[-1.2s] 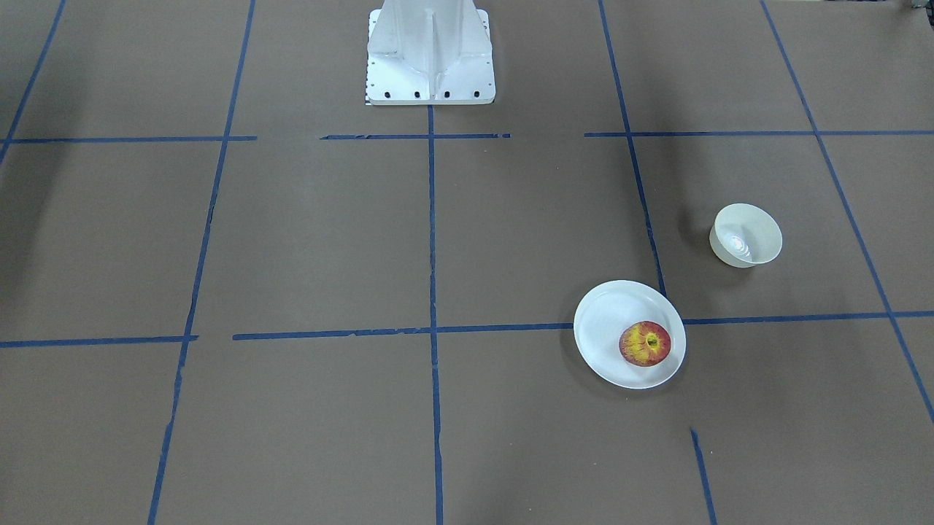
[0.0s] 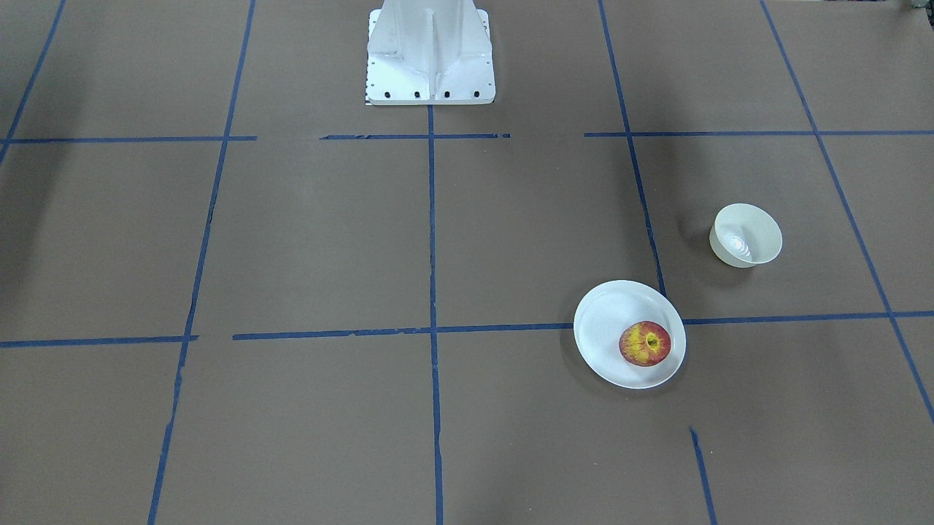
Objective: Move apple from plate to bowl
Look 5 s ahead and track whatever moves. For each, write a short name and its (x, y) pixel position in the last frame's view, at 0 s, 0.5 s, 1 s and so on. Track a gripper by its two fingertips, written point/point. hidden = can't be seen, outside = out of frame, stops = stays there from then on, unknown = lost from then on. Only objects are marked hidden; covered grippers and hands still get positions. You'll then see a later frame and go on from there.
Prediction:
red and yellow apple: (645, 344) (645, 344) (645, 344) (645, 344) (645, 344) (645, 344) (667, 334) (707, 315) (746, 284) (784, 232) (779, 221)
robot's left gripper: outside (930, 255)/(870, 246) (782, 314)/(724, 310) (707, 340)/(652, 343) (678, 340)/(626, 345) (665, 340)/(616, 344) (656, 340)/(619, 343) (697, 332)/(660, 334) (765, 268)/(724, 265) (803, 215)/(764, 212) (789, 224)/(754, 223)

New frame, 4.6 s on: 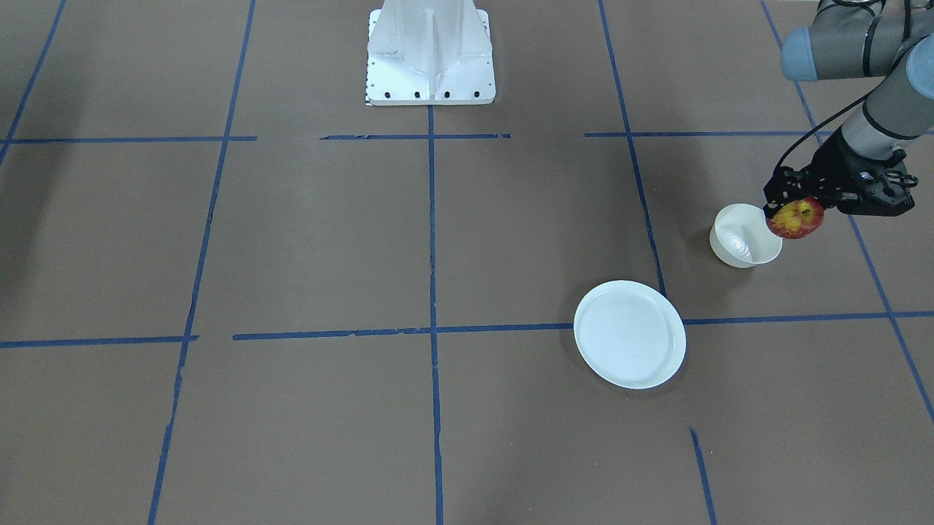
red and yellow apple: (794, 217) (774, 223) (761, 230) (752, 236) (741, 235) stops
robot's left gripper: (803, 216)/(765, 214) (782, 224)/(747, 224) (764, 230)/(730, 232) (761, 234)/(728, 236) (765, 233)/(726, 235) (771, 229)/(726, 230) (846, 226)/(793, 221) outside outside outside outside

